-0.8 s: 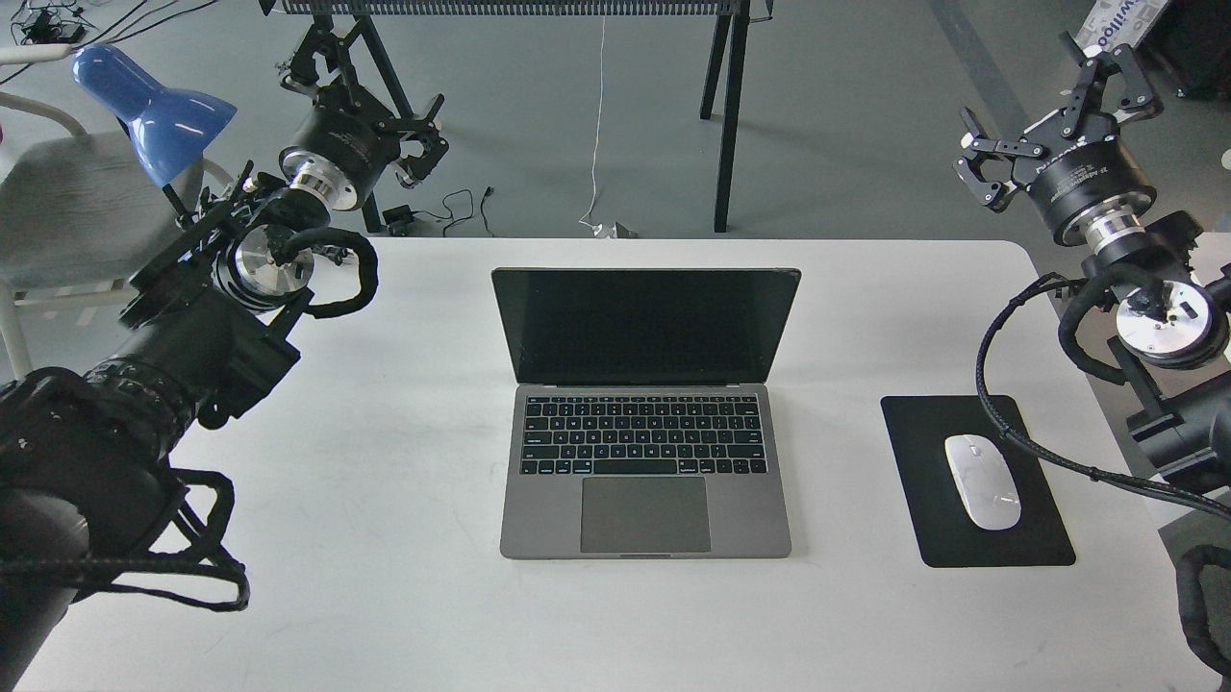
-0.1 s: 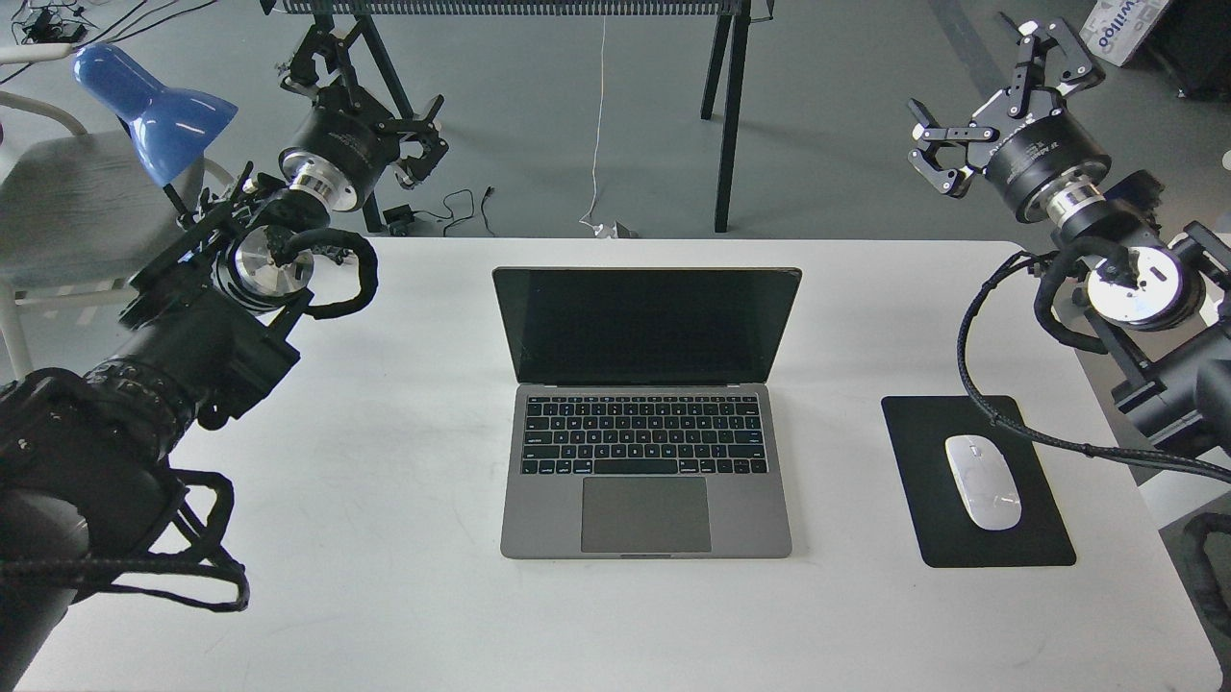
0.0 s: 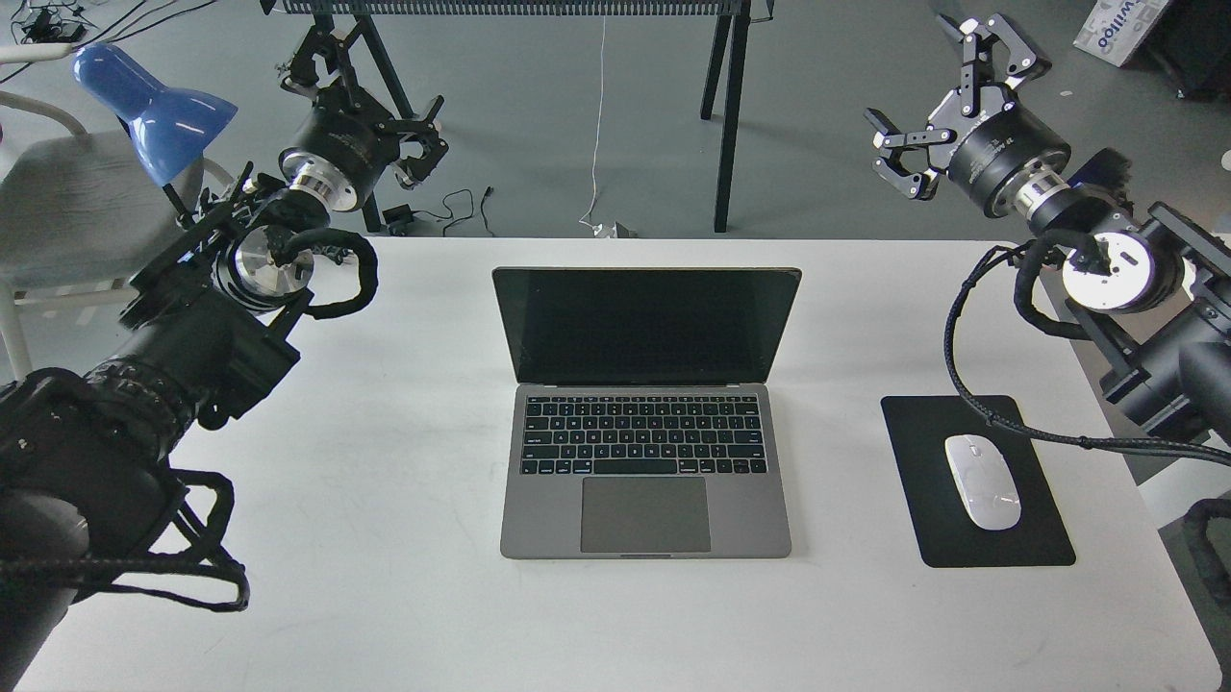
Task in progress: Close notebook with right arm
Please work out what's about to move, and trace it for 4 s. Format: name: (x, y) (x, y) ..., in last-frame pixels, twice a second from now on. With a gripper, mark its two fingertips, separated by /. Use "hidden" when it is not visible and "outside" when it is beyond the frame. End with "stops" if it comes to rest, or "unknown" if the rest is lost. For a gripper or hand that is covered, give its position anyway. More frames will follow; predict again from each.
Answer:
grey laptop: (646, 409) (646, 418) (646, 436) (646, 456) (645, 464) stops
robot's right gripper: (950, 18)/(881, 104) (787, 99)/(768, 187) (722, 197)/(726, 278) (707, 286)/(720, 360) (700, 366)/(723, 432) (685, 415)/(716, 476) (686, 418)/(717, 478) (811, 131)/(791, 214) outside/(971, 66)

